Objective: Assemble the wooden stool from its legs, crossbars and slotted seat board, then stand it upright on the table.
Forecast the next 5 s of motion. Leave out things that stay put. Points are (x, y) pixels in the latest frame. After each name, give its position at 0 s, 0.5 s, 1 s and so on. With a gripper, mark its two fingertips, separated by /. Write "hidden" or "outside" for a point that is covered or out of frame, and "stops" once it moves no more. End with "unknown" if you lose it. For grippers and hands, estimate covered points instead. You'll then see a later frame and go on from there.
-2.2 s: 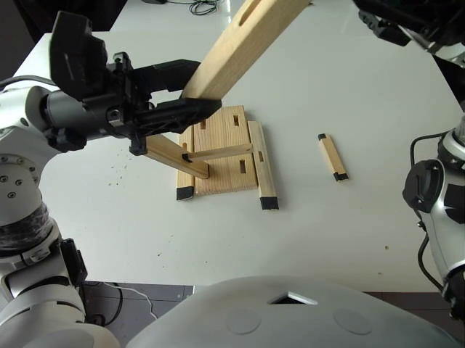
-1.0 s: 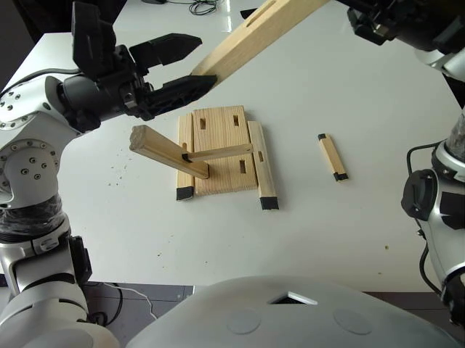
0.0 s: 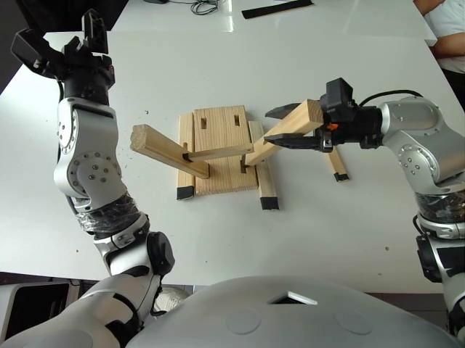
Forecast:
wooden stool leg: (172, 153) (173, 154) (173, 155) (176, 155) (180, 155) (184, 154) (185, 153) stops
wooden stool leg: (282, 134) (279, 137) (276, 140) stops
short wooden crossbar: (218, 153) (219, 154) (220, 155) (223, 155) (227, 154) stops
left gripper: (92, 9)/(76, 36) (103, 21)/(83, 46) (113, 33)/(90, 55) (123, 41)/(97, 60) (132, 46)/(103, 63) (141, 51)/(109, 66) (154, 55)/(121, 67) (164, 59)/(131, 67) (167, 59)/(135, 66) (166, 54)/(138, 66) (138, 34)/(113, 51)
right gripper: (264, 138)/(265, 115) (260, 144)/(260, 120) (257, 149)/(254, 126) (255, 151)/(251, 128) (254, 152)/(250, 129) (253, 153)/(248, 130) (252, 151)/(249, 129) (250, 150)/(248, 128) (248, 149)/(247, 128) (251, 154)/(254, 132) (271, 126)/(276, 97)

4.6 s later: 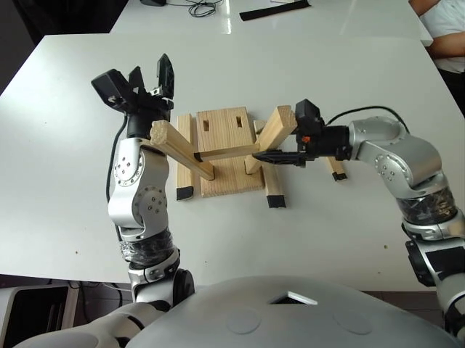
slotted wooden seat board: (229, 152) (230, 152) (230, 152) (230, 152) (230, 152) (230, 152) (231, 152) (232, 152) (232, 152) (231, 152) (233, 160)
wooden stool leg: (183, 151) (184, 151) (184, 151) (184, 151) (184, 151) (184, 150) (183, 149) (182, 149) (182, 149) (180, 150) (165, 142)
wooden stool leg: (271, 140) (272, 140) (272, 140) (272, 140) (272, 140) (272, 141) (272, 142) (272, 144) (271, 144) (269, 144) (246, 167)
short wooden crossbar: (228, 152) (229, 152) (229, 152) (229, 152) (229, 152) (229, 153) (228, 153) (228, 154) (227, 154) (226, 154) (211, 163)
left gripper: (165, 53)/(139, 66) (131, 29)/(106, 47) (154, 8)/(126, 21) (167, 0)/(134, 8) (174, 0)/(134, 3) (171, 0)/(127, 0) (153, 0)/(109, 0) (147, 22)/(108, 22) (189, 134)/(173, 131) (219, 178)/(216, 174) (210, 158)/(208, 156)
right gripper: (252, 155)/(256, 133) (276, 118)/(280, 88) (256, 73)/(275, 47) (265, 40)/(293, 22) (292, 15)/(328, 8) (303, 0)/(342, 0) (287, 0)/(326, 0) (274, 16)/(308, 16) (270, 98)/(283, 96) (264, 146)/(265, 143) (252, 168)/(252, 165)

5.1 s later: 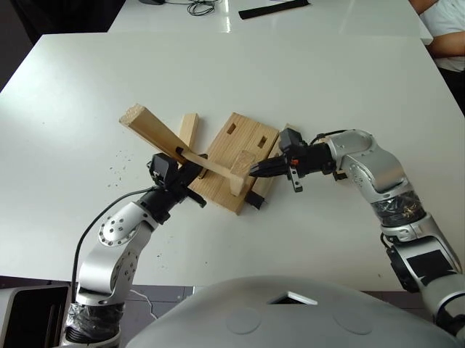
slotted wooden seat board: (234, 162) (227, 160) (224, 160) (222, 163) (219, 163) (222, 160) (225, 156) stops
wooden stool leg: (161, 140) (149, 126) (146, 122) (145, 119) (146, 114) (150, 111) (156, 107) (158, 105) (164, 100) (171, 93) (176, 89)
wooden stool leg: (240, 173) (211, 169) (199, 169) (186, 172) (175, 170) (181, 167) (188, 162) (186, 160) (177, 156) (168, 149) (163, 145)
wooden stool leg: (181, 154) (171, 151) (169, 149) (167, 148) (166, 147) stops
wooden stool leg: (272, 166) (272, 166) (273, 166) (273, 167) (274, 167) (274, 169) (275, 170) (276, 171) (278, 175) (279, 184) (284, 183)
short wooden crossbar: (208, 165) (187, 154) (177, 151) (171, 147) (165, 141) (169, 138) (174, 133) (175, 131) (176, 127) (178, 124) (179, 122)
left gripper: (208, 157)/(205, 154) (197, 146)/(194, 143) (189, 163)/(186, 159) (180, 149)/(177, 146) (172, 151)/(169, 148) (183, 182)/(180, 179) (193, 197)/(191, 194) (192, 194)/(189, 191) (185, 186)/(182, 183) (178, 174)/(175, 172) (174, 167)/(171, 164)
right gripper: (249, 174)/(249, 170) (257, 159)/(257, 156) (227, 147)/(227, 144) (211, 158)/(211, 155) (234, 112)/(235, 109) (256, 129)/(256, 125) (264, 136)/(264, 133) (273, 137)/(273, 135) (286, 156)/(286, 153) (301, 177)/(300, 174) (307, 174)/(307, 172)

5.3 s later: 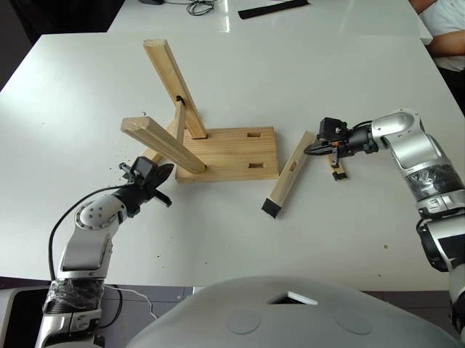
slotted wooden seat board: (227, 154) (227, 154) (227, 154) (232, 162) (236, 169) (237, 172) (235, 168) (237, 167) stops
wooden stool leg: (176, 89) (176, 89) (176, 89) (205, 90) (235, 90) (253, 89) (256, 87) (264, 89) (278, 91) stops
wooden stool leg: (163, 145) (163, 145) (163, 145) (170, 131) (178, 117) (183, 103) (185, 96) (192, 93) (206, 88) stops
wooden stool leg: (290, 174) (291, 170) (292, 165) (294, 165) stops
short wooden crossbar: (179, 122) (179, 122) (179, 122) (194, 117) (209, 112) (219, 106) (221, 102) (228, 101) (241, 100) stops
left gripper: (174, 165)/(171, 163) (188, 182)/(186, 179) (202, 198)/(200, 195) (201, 178)/(199, 175) (201, 158)/(198, 155) (193, 139)/(190, 136) (190, 144)/(187, 141) (204, 163)/(201, 160) (212, 150)/(209, 147) (198, 125)/(194, 124) (157, 127)/(153, 127)
right gripper: (304, 152)/(304, 149) (286, 140)/(286, 137) (267, 128)/(268, 125) (270, 156)/(270, 152) (272, 183)/(273, 180) (273, 186)/(274, 183) (271, 173)/(272, 171) (267, 184)/(268, 181) (267, 185)/(267, 182) (309, 152)/(311, 147) (327, 150)/(336, 142)

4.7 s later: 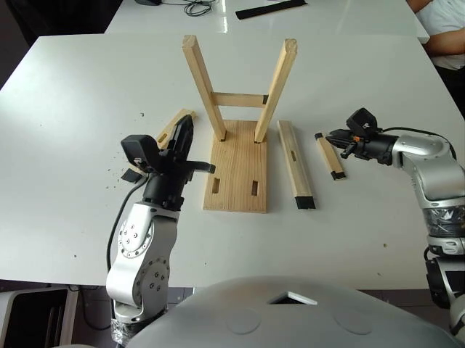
short wooden crossbar: (330, 157) (331, 157) (331, 157) (331, 157) (331, 157) (327, 154) (327, 39) (279, 8) (285, 19) (248, 41) (240, 54)
left gripper: (192, 115)/(188, 115) (134, 135)/(130, 135) (122, 135)/(118, 136) (132, 142)/(129, 143) (131, 139)/(127, 141) (120, 130)/(116, 132) (101, 92)/(94, 95) (183, 10)/(168, 3) (223, 25)/(215, 5) (247, 43)/(236, 14) (257, 53)/(246, 22)
right gripper: (325, 138)/(329, 133) (327, 157)/(341, 148) (323, 174)/(338, 163) (325, 167)/(341, 155) (327, 172)/(340, 162) (331, 168)/(341, 160) (323, 68)/(327, 59) (277, 30)/(287, 15) (289, 53)/(297, 30) (272, 83)/(274, 59) (271, 98)/(271, 74)

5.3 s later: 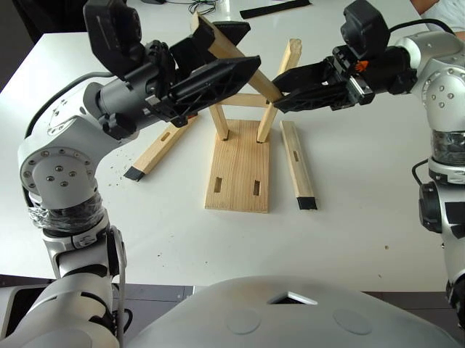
wooden stool leg: (161, 145) (161, 145) (161, 145) (161, 145) (161, 145) (178, 150) (183, 152) (183, 152) (183, 153) (184, 153) (181, 164)
short wooden crossbar: (239, 60) (237, 67) (222, 96) (168, 126) (132, 137) (148, 131) (157, 129) (162, 130) (168, 130) (172, 132) (173, 143)
left gripper: (261, 59)/(251, 26) (255, 58)/(248, 36) (237, 90)/(231, 72) (182, 126)/(177, 111) (146, 136)/(140, 125) (162, 130)/(156, 117) (170, 129)/(164, 115) (174, 129)/(169, 116) (179, 130)/(173, 117) (183, 132)/(179, 120) (184, 145)/(182, 132)
right gripper: (273, 104)/(272, 81) (272, 110)/(270, 87) (280, 101)/(280, 75) (296, 93)/(303, 65) (297, 91)/(310, 67) (298, 91)/(311, 68) (295, 93)/(307, 70) (291, 94)/(303, 72) (288, 95)/(299, 74) (286, 96)/(297, 75) (285, 103)/(297, 83)

